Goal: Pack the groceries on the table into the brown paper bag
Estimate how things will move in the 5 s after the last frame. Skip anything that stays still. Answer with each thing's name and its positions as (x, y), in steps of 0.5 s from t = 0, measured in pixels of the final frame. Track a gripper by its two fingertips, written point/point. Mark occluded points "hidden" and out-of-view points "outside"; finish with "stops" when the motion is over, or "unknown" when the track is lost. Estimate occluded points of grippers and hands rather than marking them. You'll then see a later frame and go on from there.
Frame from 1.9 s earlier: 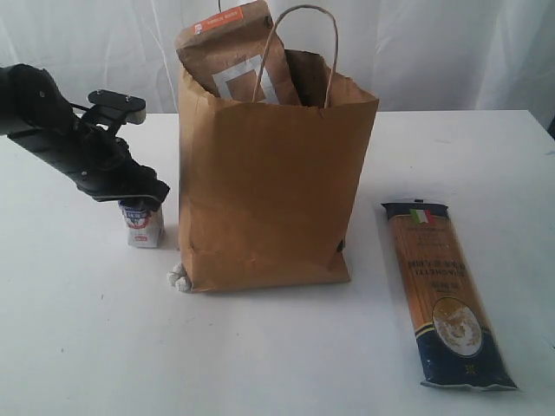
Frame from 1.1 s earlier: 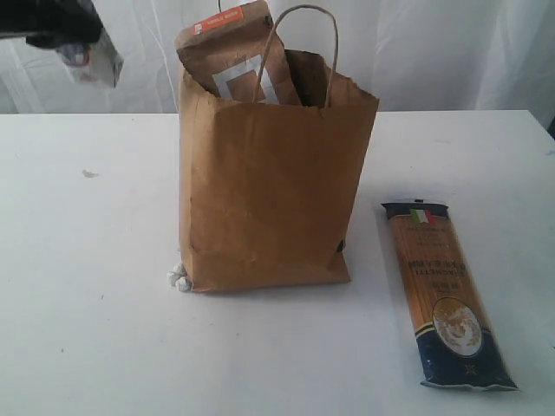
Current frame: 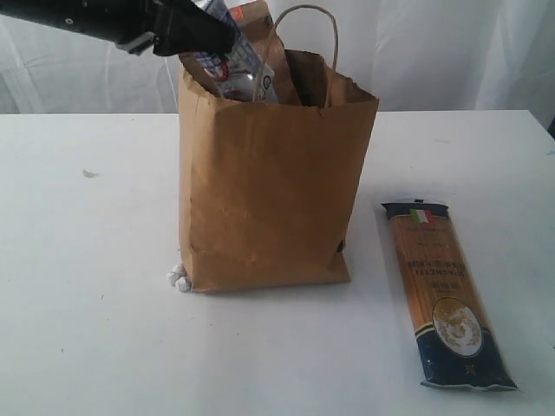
small white and blue milk carton: (234, 61) (265, 94) hidden hidden hidden hidden hidden hidden hidden hidden hidden
small white wrapped candy: (183, 284) (183, 284) (183, 284) (183, 284) (183, 284) (183, 284) (183, 284) (183, 284) hidden hidden (153, 269)
small white wrapped candy: (173, 277) (173, 277) (173, 277) (173, 277) (173, 277) (173, 277) (173, 277) (173, 277) hidden hidden (163, 261)
small white wrapped candy: (179, 270) (179, 270) (179, 270) (179, 270) (179, 270) (179, 270) (179, 270) (179, 270) (179, 270) hidden (177, 257)
robot's left gripper: (208, 42)/(237, 47) (233, 87)/(263, 94) (237, 95)/(265, 100) (187, 14)/(222, 27) (9, 14)/(51, 28) (45, 263)/(87, 283) (122, 266)/(155, 297) (124, 279)/(158, 305) (146, 271)/(178, 298) (132, 245)/(166, 272) (128, 211)/(166, 235)

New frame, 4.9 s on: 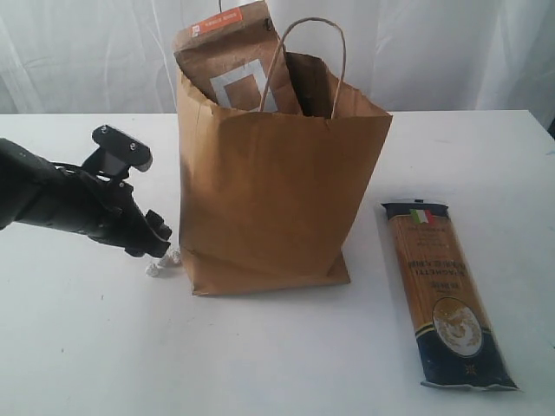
robot's left gripper: (124, 211)/(162, 235) (113, 256)/(152, 279) (109, 263)/(147, 286) (126, 274)/(128, 275) (127, 256)/(147, 268) (119, 263)/(144, 282) (115, 266)/(140, 285) (130, 266)/(133, 268) (123, 238)/(125, 240) (110, 234)/(147, 244) (102, 240)/(136, 250)

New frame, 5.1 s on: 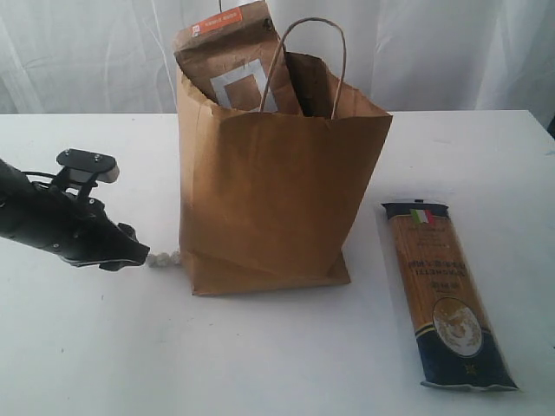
robot's left gripper: (102, 246)/(137, 256) (110, 237)/(144, 246) (113, 253)/(147, 263) (109, 244)/(140, 255) (120, 254)/(133, 260) (124, 253)/(129, 256) (109, 221)/(140, 241) (110, 238)/(137, 259) (110, 237)/(136, 258) (127, 246)/(143, 259) (110, 175)/(119, 182)

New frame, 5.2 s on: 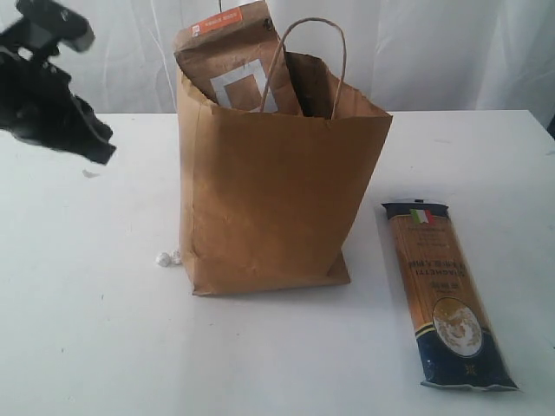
robot's left gripper: (97, 119)/(108, 126) (151, 2)/(162, 4) (201, 37)/(243, 50) (203, 38)/(239, 44) (227, 40)/(276, 41) (270, 72)/(302, 72) (291, 44)/(316, 46) (289, 30)/(314, 38) (265, 43)/(292, 58) (115, 44)/(150, 73) (82, 185)/(120, 218)

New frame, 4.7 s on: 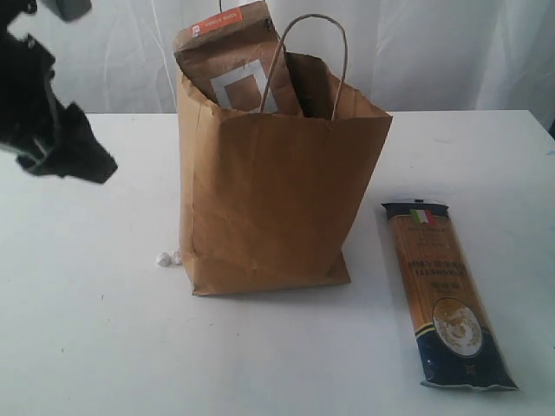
robot's left gripper: (75, 127)/(113, 161) (99, 201)/(140, 234) (122, 235)/(153, 275) (133, 234)/(162, 271) (149, 250)/(151, 252) (89, 229)/(92, 230) (101, 230)/(148, 230) (110, 238)/(156, 239) (126, 238)/(169, 241) (122, 247)/(161, 256) (139, 242)/(154, 246)

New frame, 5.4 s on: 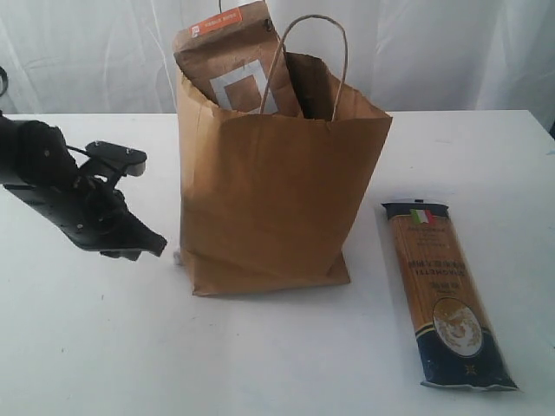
robot's left gripper: (124, 244)/(138, 249) (95, 139)/(111, 142) (141, 24)/(155, 23) (215, 69)/(247, 70) (204, 18)/(253, 38) (32, 27)/(94, 48) (40, 195)/(97, 211) (92, 233)/(143, 242) (94, 257)/(144, 265) (122, 231)/(169, 237) (126, 250)/(172, 255)

